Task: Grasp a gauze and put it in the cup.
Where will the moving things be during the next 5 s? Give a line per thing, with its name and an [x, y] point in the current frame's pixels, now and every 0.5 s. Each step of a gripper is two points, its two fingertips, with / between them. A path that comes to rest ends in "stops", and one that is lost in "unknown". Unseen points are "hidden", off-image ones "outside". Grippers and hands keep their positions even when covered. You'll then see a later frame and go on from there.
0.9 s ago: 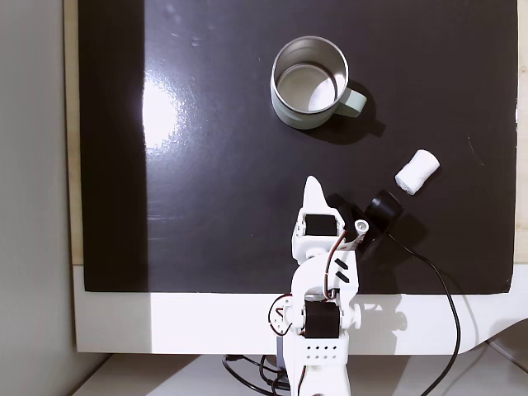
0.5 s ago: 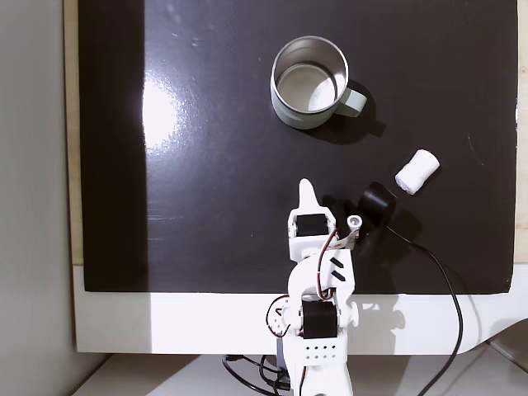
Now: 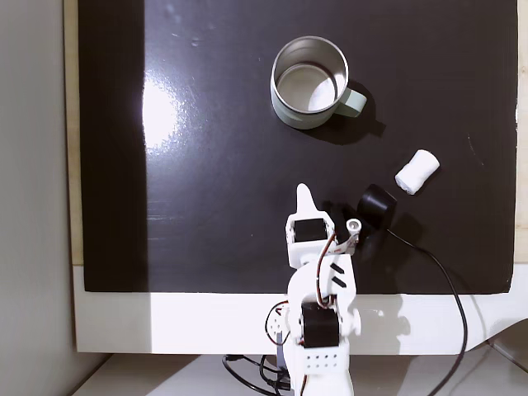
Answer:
white gauze roll: [417, 172] [417, 172] [417, 172] [417, 172] [417, 172] [417, 172] [417, 172] [417, 172] [417, 172] [423, 178] [431, 178]
gripper: [307, 186]/[307, 186] [327, 199]/[327, 199] [356, 233]/[356, 233] [360, 232]/[355, 224] [407, 229]/[394, 207] [418, 204]/[402, 176] [422, 195]/[402, 159] [417, 195]/[399, 162] [416, 193]/[400, 162] [415, 193]/[412, 187] [423, 193]/[421, 187]

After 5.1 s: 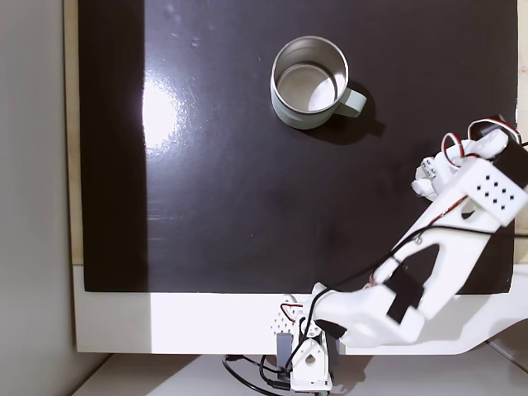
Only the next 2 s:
gripper: [425, 191]/[422, 185] [439, 168]/[435, 161] [377, 121]/[374, 113] [297, 99]/[294, 92] [295, 99]/[291, 90]

